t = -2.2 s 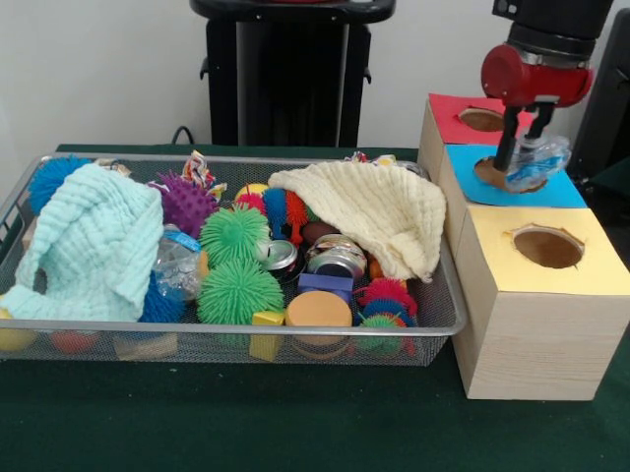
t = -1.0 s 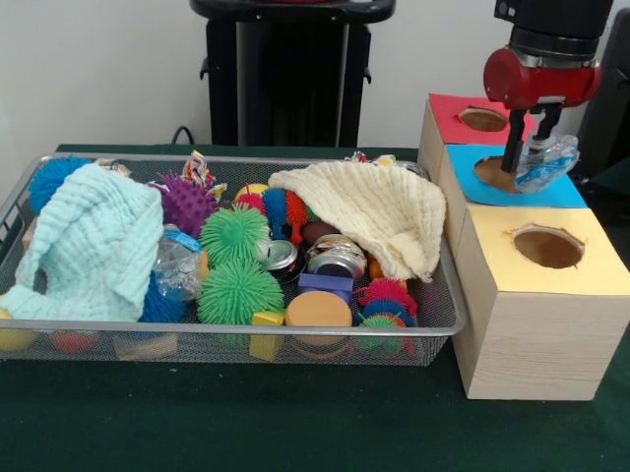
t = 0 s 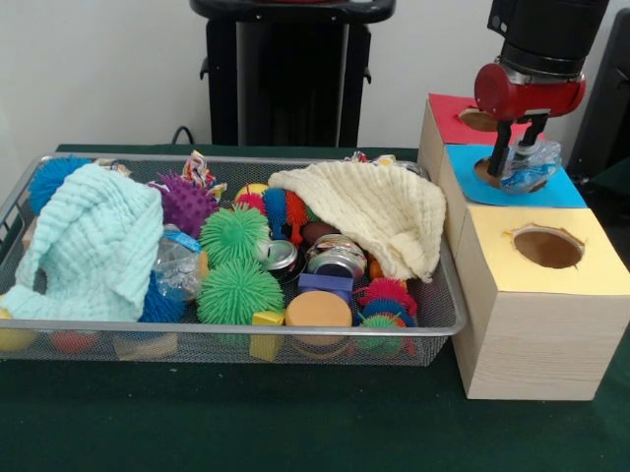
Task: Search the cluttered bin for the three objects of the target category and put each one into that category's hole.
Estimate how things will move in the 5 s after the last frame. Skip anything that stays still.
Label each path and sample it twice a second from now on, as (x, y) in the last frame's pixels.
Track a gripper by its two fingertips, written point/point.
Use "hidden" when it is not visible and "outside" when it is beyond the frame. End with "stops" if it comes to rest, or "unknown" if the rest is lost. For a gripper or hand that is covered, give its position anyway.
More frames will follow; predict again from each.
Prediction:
crushed clear plastic bottle: (530, 165) (518, 165) (515, 166) (519, 184) (524, 196) hidden hidden hidden (527, 188) (526, 188) (530, 179)
gripper: (507, 175)/(499, 176) (492, 177)/(484, 178) (493, 179)/(484, 180) (496, 202)/(488, 203) (493, 221)/(485, 222) (491, 227)/(483, 229) (503, 226)/(495, 228) (515, 217)/(508, 219) (508, 199)/(501, 201) (507, 198)/(500, 200) (509, 193)/(502, 195)

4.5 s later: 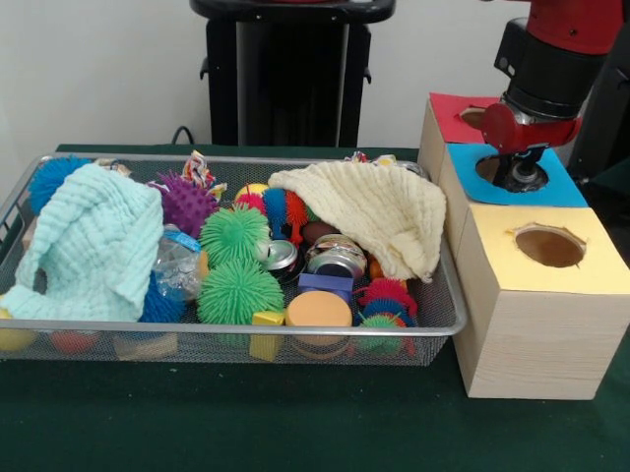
crushed clear plastic bottle: (526, 188) (530, 179) (531, 173) (527, 172) (527, 171) (525, 160) (522, 144) (521, 139) (521, 139) (521, 141) (520, 149)
wooden sorting box with three holes: (527, 248) (531, 242) (531, 239) (528, 240) (528, 239) (528, 231) (526, 219) (526, 214) (526, 214) (527, 216) (527, 223)
gripper: (507, 198)/(500, 200) (509, 193)/(502, 195) (510, 185)/(502, 186) (506, 184)/(498, 185) (506, 182)/(499, 184) (505, 172)/(498, 173) (500, 150)/(493, 151) (501, 148)/(493, 149) (501, 148)/(494, 149) (501, 150)/(494, 151) (501, 161)/(494, 162)

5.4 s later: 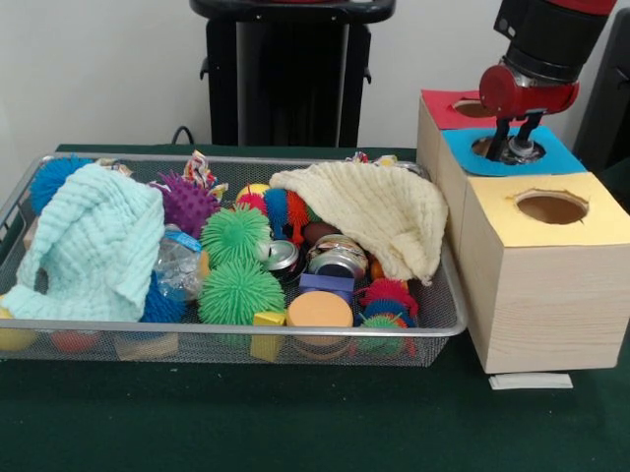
wooden sorting box with three holes: (528, 229) (531, 246) stops
gripper: (502, 166)/(495, 168) (521, 166)/(497, 169) (534, 158)/(510, 161) (541, 151)/(516, 154) (491, 148)/(460, 148) (348, 150)/(307, 147) (193, 156)/(150, 152) (172, 171)/(130, 169) (207, 201)/(167, 204) (187, 205)/(149, 210) (183, 219)/(150, 227)

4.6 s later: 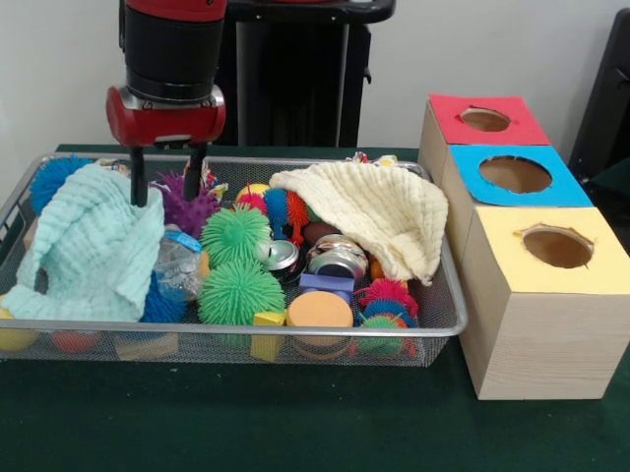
crumpled plastic bottle with blue label: (177, 263) (177, 263) (181, 271) (178, 270) (180, 265) (180, 266) (182, 268) (183, 271) (183, 278) (181, 277) (175, 272)
gripper: (180, 205)/(143, 211) (192, 227)/(159, 236) (211, 244)/(180, 255) (198, 250)/(167, 261) (194, 256)/(162, 266) (198, 256)/(166, 266) (207, 262)/(177, 273) (216, 272)/(188, 284) (214, 288)/(187, 300) (198, 289)/(171, 299) (169, 273)/(140, 283)

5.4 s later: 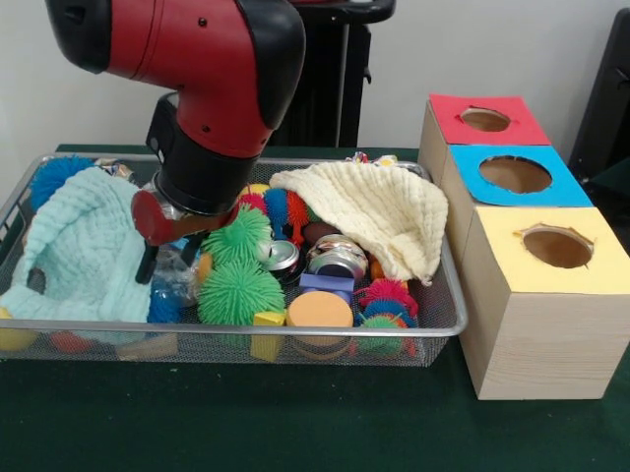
crumpled plastic bottle with blue label: (173, 269) (171, 276) (173, 283) (176, 289) (181, 288) (186, 288) (192, 286) (180, 253) (177, 217) (229, 196) (300, 167)
gripper: (177, 278)/(148, 289) (173, 298)/(142, 308) (180, 319)/(148, 330) (188, 316)/(156, 327) (191, 315)/(161, 325) (193, 319)/(173, 326) (199, 320)/(180, 327) (189, 287)/(170, 294) (175, 242)/(155, 248) (242, 226)/(221, 233) (319, 189)/(297, 196)

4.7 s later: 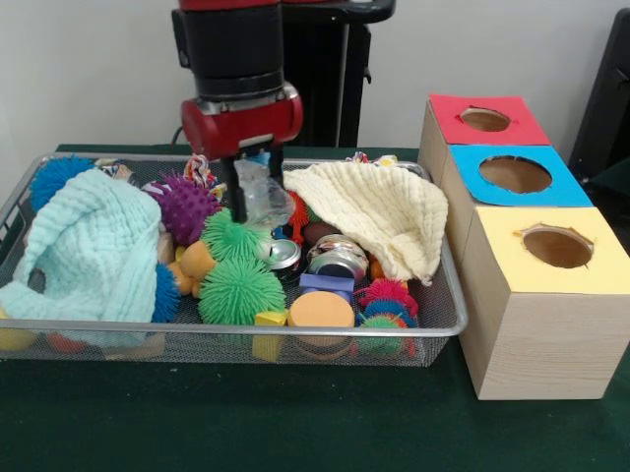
crumpled plastic bottle with blue label: (261, 189) (327, 152) (422, 145) (490, 142) (508, 141) (505, 142) (505, 144) (507, 147) (513, 152) (513, 157) (504, 165)
gripper: (266, 219)/(245, 226) (335, 178)/(314, 185) (431, 172)/(416, 179) (512, 170)/(502, 177) (525, 167)/(517, 173) (511, 174)/(501, 180) (512, 175)/(501, 180) (513, 174)/(500, 179) (519, 178)/(507, 184) (517, 180)/(505, 185) (514, 173)/(493, 182)

